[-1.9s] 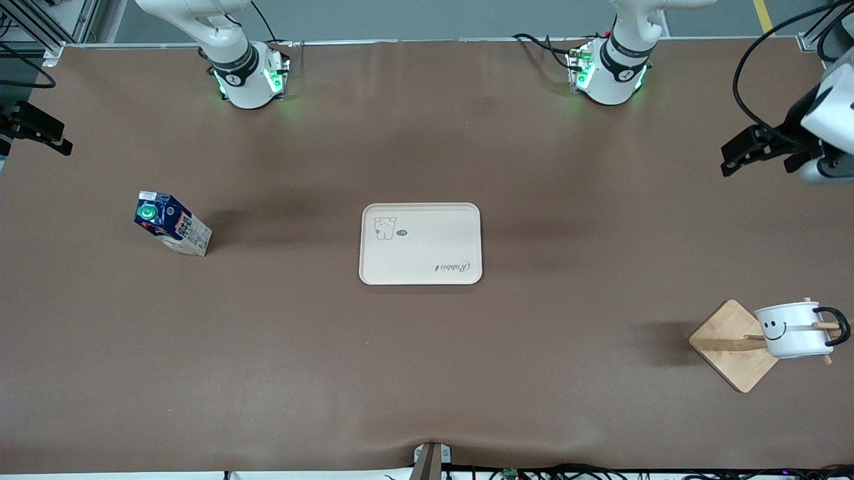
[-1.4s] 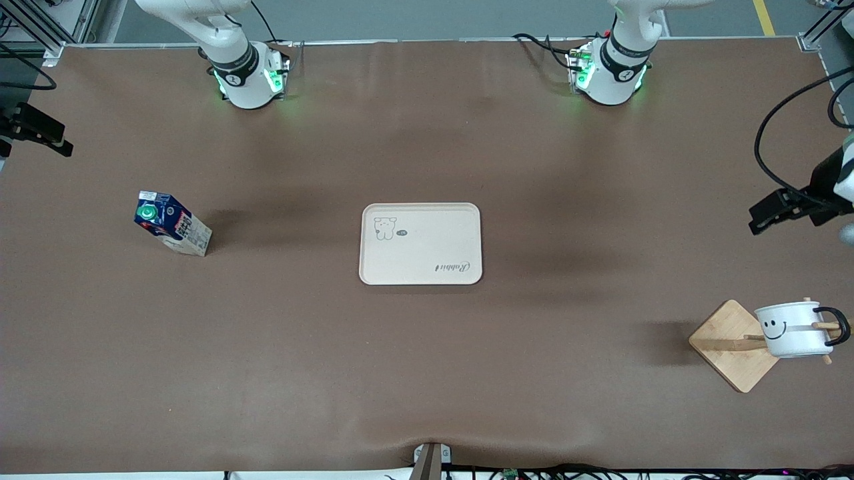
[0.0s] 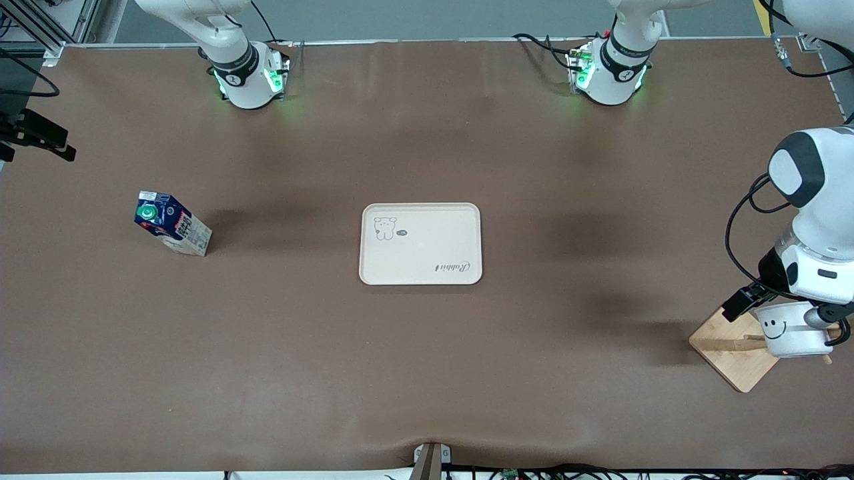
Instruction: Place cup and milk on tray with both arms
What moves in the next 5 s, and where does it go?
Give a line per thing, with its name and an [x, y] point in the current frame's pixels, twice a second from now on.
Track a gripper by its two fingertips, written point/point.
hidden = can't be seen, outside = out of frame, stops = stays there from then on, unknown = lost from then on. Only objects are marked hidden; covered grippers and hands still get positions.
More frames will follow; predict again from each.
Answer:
white smiley mug: [798, 328] [798, 328] [798, 328] [798, 328] [799, 329] [800, 332] [796, 338] [775, 337] [719, 314] [657, 293] hidden
robot's left gripper: [729, 318]/[764, 299] [743, 314]/[777, 291] [751, 328]/[780, 304] [759, 326]/[779, 312] [763, 324]/[773, 317] [763, 326]/[766, 324] [756, 332]/[760, 330] [742, 329]/[746, 328] [686, 303]/[691, 301] [587, 267]/[592, 266] [499, 244]/[503, 244]
robot's right gripper: [15, 157]/[72, 156] [15, 157]/[72, 156] [16, 158]/[73, 157] [19, 160]/[75, 160] [27, 167]/[82, 167] [26, 168]/[81, 167] [28, 170]/[83, 169] [28, 170]/[83, 170] [29, 171]/[84, 171] [33, 178]/[86, 179] [63, 204]/[110, 207]

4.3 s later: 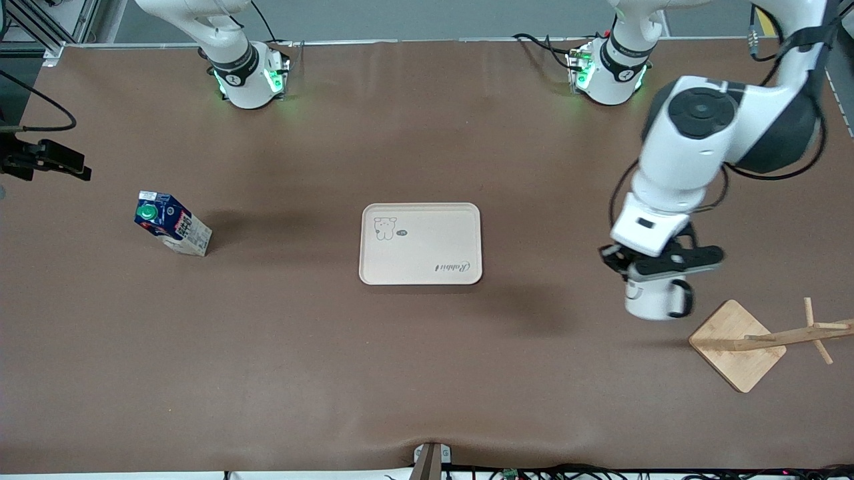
white smiley mug: [657, 293] hidden hidden hidden hidden hidden hidden hidden [462, 219] stops
blue and white milk carton: [172, 223] [172, 223] [172, 223] [172, 223] [172, 223] [170, 222] [164, 220] [229, 223] [312, 226] [358, 234] [374, 232]
robot's left gripper: [628, 278]/[632, 278] [522, 251]/[526, 250] [469, 229]/[472, 229] [439, 214]/[442, 213] [433, 210]/[436, 209] [433, 213]/[439, 210] [424, 223]/[455, 211] [445, 225]/[482, 209] [520, 247]/[562, 231] [605, 255]/[652, 241] [660, 251]/[713, 239]
robot's right gripper: [33, 175]/[87, 175] [55, 198]/[104, 199] [85, 212]/[128, 214] [121, 210]/[157, 215] [130, 205]/[165, 212] [144, 203]/[172, 208] [139, 200]/[163, 204] [165, 194]/[194, 195] [287, 203]/[317, 202] [339, 217]/[366, 218] [356, 214]/[382, 215]

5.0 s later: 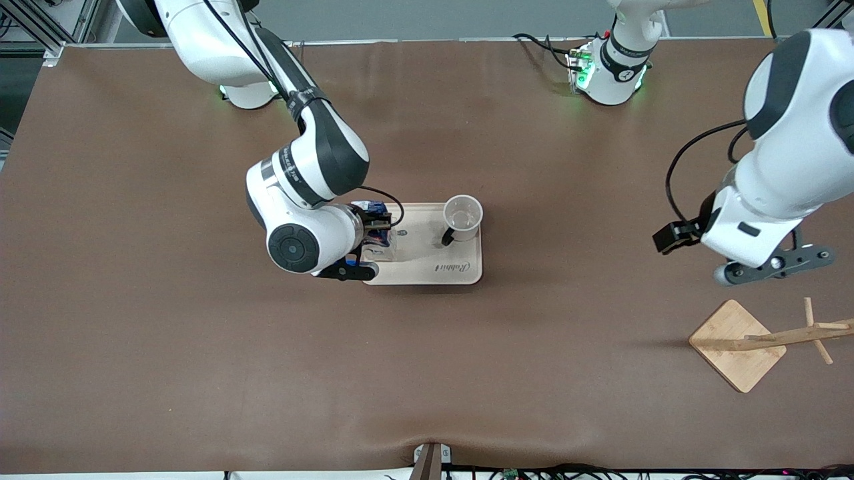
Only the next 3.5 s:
robot's left gripper: [664, 249]/[717, 237] [683, 220]/[741, 208] [693, 177]/[752, 166] [707, 163]/[768, 154] [716, 164]/[774, 156] stops
robot's right gripper: [356, 214]/[383, 215] [368, 208]/[394, 209] [364, 213]/[399, 214] [360, 218]/[399, 220] [331, 230]/[373, 234] [206, 220]/[252, 231] [89, 203]/[141, 209] [45, 156]/[98, 164]

